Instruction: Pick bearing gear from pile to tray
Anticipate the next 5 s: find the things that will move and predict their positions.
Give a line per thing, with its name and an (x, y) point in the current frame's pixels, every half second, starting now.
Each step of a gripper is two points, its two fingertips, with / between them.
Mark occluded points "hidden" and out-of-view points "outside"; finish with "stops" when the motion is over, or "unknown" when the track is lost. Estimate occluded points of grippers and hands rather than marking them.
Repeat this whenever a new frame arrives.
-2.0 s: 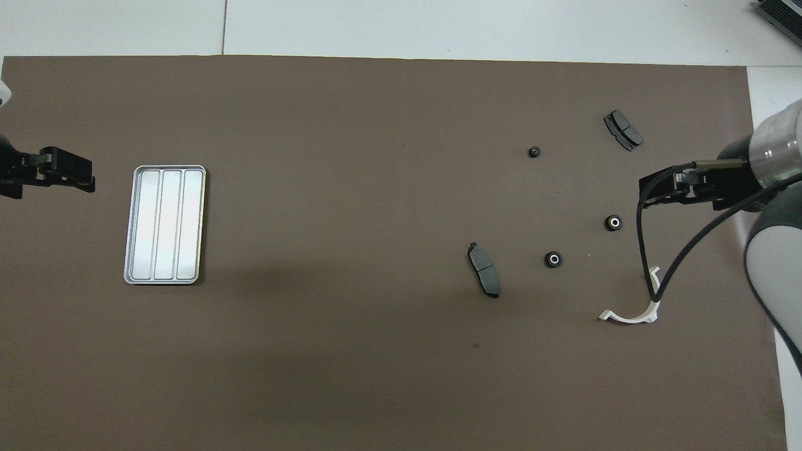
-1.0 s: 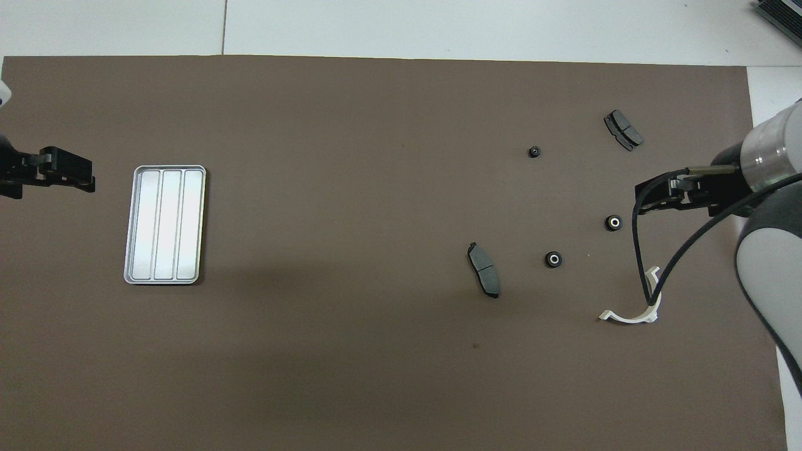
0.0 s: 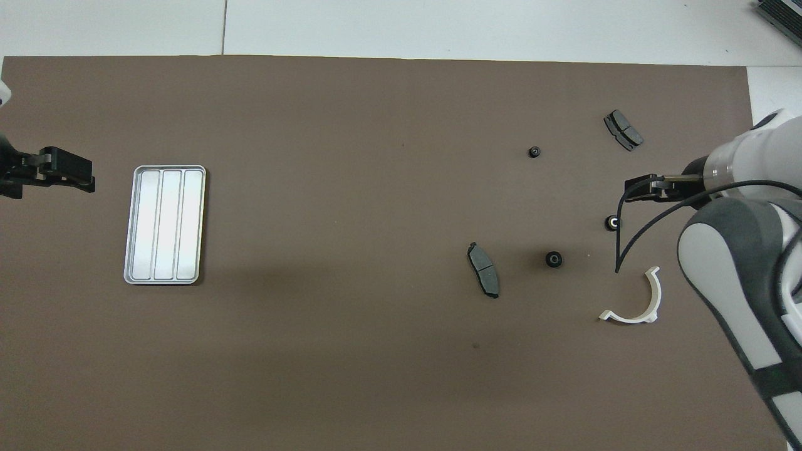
robot's left gripper: (86, 183)/(17, 190) (86, 183)/(17, 190) (86, 183)/(17, 190) (86, 183)/(17, 190) (86, 183)/(17, 190) (86, 183)/(17, 190) (86, 183)/(17, 190) (86, 183)/(17, 190) (90, 183)/(20, 189) (123, 184)/(53, 186) (193, 175)/(127, 179)
robot's right gripper: (685, 199)/(631, 196) (652, 206)/(605, 204) (632, 211)/(590, 209) (629, 220)/(594, 217) (622, 223)/(605, 222) (600, 222)/(584, 222) (532, 218)/(515, 216) (446, 222)/(430, 217) (383, 227)/(368, 221) (369, 225)/(354, 219) (378, 229)/(345, 216)

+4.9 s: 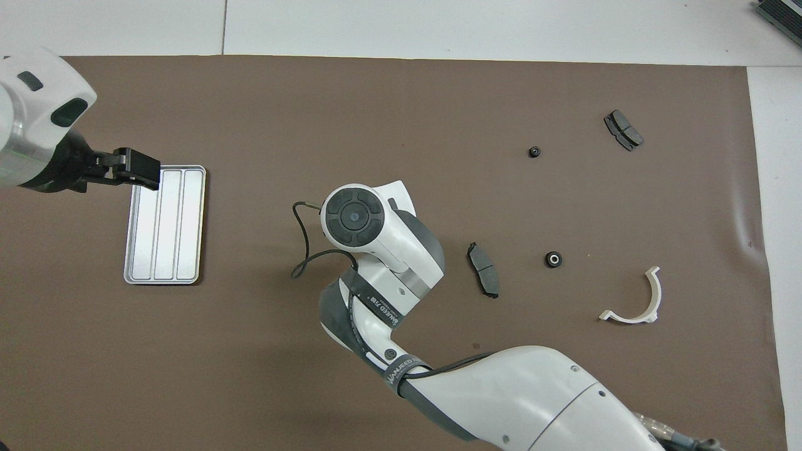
robot's left gripper: (177, 175)/(110, 179) (239, 168)/(178, 175) (298, 168)/(241, 176) (356, 179)/(305, 188) (376, 179)/(330, 187) (375, 206)/(331, 211) (372, 217)/(341, 220) (368, 220)/(348, 222) (366, 221)/(351, 222) (306, 174)/(289, 177) (183, 175)/(166, 174)
robot's right gripper: (373, 228)/(348, 218) (400, 228)/(362, 213) (487, 227)/(445, 217) (536, 239)/(492, 235) (569, 245)/(526, 244) (572, 255)/(531, 254) (560, 257)/(544, 257) (556, 246)/(540, 245) (554, 222)/(538, 220) (483, 212)/(467, 207) (408, 215)/(394, 208)

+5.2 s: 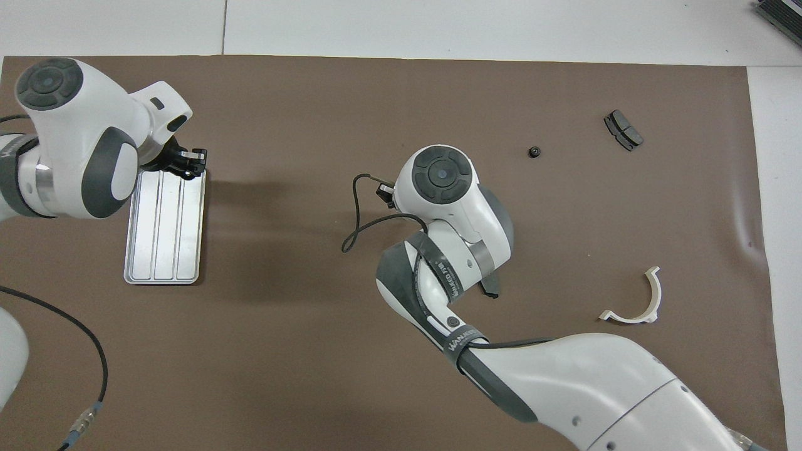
robot's left gripper: (165, 192)/(148, 191) (180, 203)/(155, 200) (253, 176)/(218, 178) (348, 170)/(316, 176) (376, 193)/(348, 197) (385, 205)/(361, 208) (382, 212)/(362, 215) (380, 214)/(364, 216) (356, 201)/(340, 203) (203, 177)/(184, 177) (154, 226)/(137, 224)
robot's right gripper: (389, 214)/(375, 206) (381, 214)/(368, 206) (400, 212)/(362, 194) (453, 178)/(412, 165) (516, 150)/(474, 147) (548, 147)/(515, 147) (545, 158)/(514, 159) (545, 156)/(518, 157) (542, 150)/(519, 151) (535, 148)/(525, 148) (478, 157)/(468, 156)

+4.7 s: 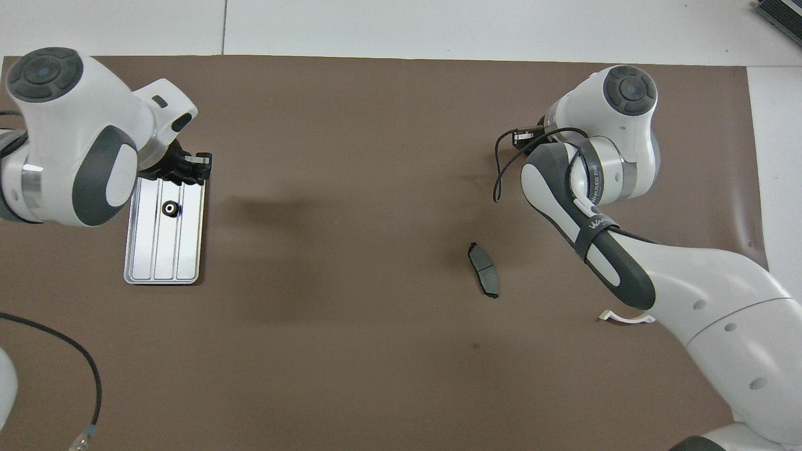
robot's left gripper: (172, 194)/(153, 194) (160, 233)/(143, 231) (166, 218)/(131, 213) (227, 188)/(190, 192) (334, 174)/(303, 185) (381, 190)/(352, 197) (386, 209)/(362, 213) (382, 213)/(363, 216) stops
robot's right gripper: (532, 147)/(522, 147) (447, 170)/(436, 168) (394, 197)/(384, 194) (388, 210)/(363, 203) (452, 178)/(408, 166) (558, 176)/(507, 169) (659, 167)/(597, 165) (686, 204)/(620, 204) (679, 215)/(615, 214) stops

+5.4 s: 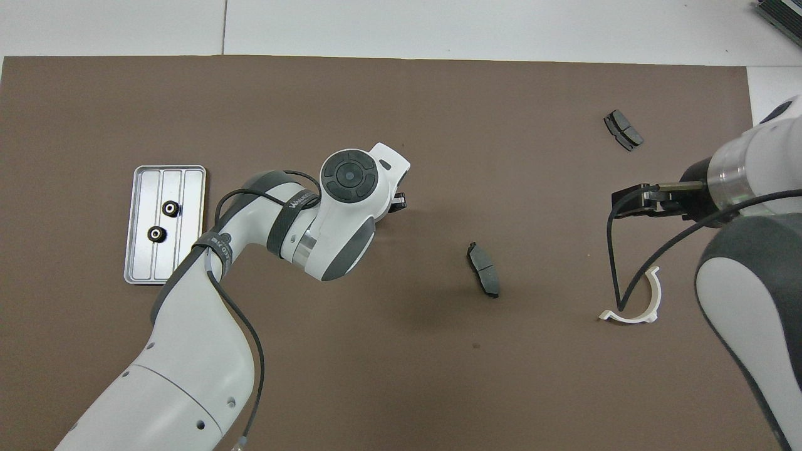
robot's left gripper: (379, 208)/(367, 211) (379, 207)/(368, 208) (374, 199)/(363, 201) (284, 155)/(272, 157) (185, 183)/(173, 182) (174, 226)/(163, 224) (181, 224)/(149, 219) (148, 179)/(95, 173) (118, 171)/(55, 163) (106, 178)/(41, 174) (104, 189)/(39, 188)

